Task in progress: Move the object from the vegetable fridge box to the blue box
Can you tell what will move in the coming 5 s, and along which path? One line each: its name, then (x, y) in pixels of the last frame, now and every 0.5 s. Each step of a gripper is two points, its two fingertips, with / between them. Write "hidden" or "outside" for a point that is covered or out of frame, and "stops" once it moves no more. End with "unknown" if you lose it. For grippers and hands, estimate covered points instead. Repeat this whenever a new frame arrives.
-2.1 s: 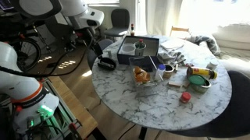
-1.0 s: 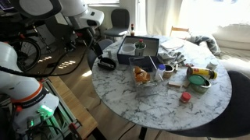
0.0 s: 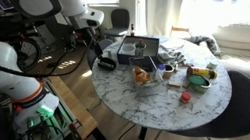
gripper: (101, 58)/(93, 50) (101, 58)/(93, 50) (101, 58)/(93, 50) (101, 58)/(93, 49) (108, 54)/(99, 47) (120, 55)/(112, 50) (132, 63)/(123, 56) (138, 67)/(130, 60) (139, 70)/(133, 63) (139, 72)/(134, 65) (138, 72)/(135, 67)

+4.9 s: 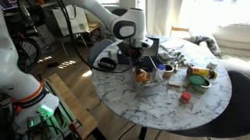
orange snack bag: (141, 75) (141, 75) (142, 75) (142, 67) (145, 55) (150, 42) (149, 40) (148, 44) (148, 48) (147, 52) (147, 52)
gripper: (138, 72)/(135, 67) (138, 71)/(135, 67) (137, 69)/(137, 69) (140, 62)/(140, 62) (144, 45)/(144, 45) (147, 32)/(147, 32) (145, 32)/(145, 32) (147, 39)/(147, 39) (147, 45)/(147, 45) (146, 48)/(145, 46) (142, 51)/(138, 44)

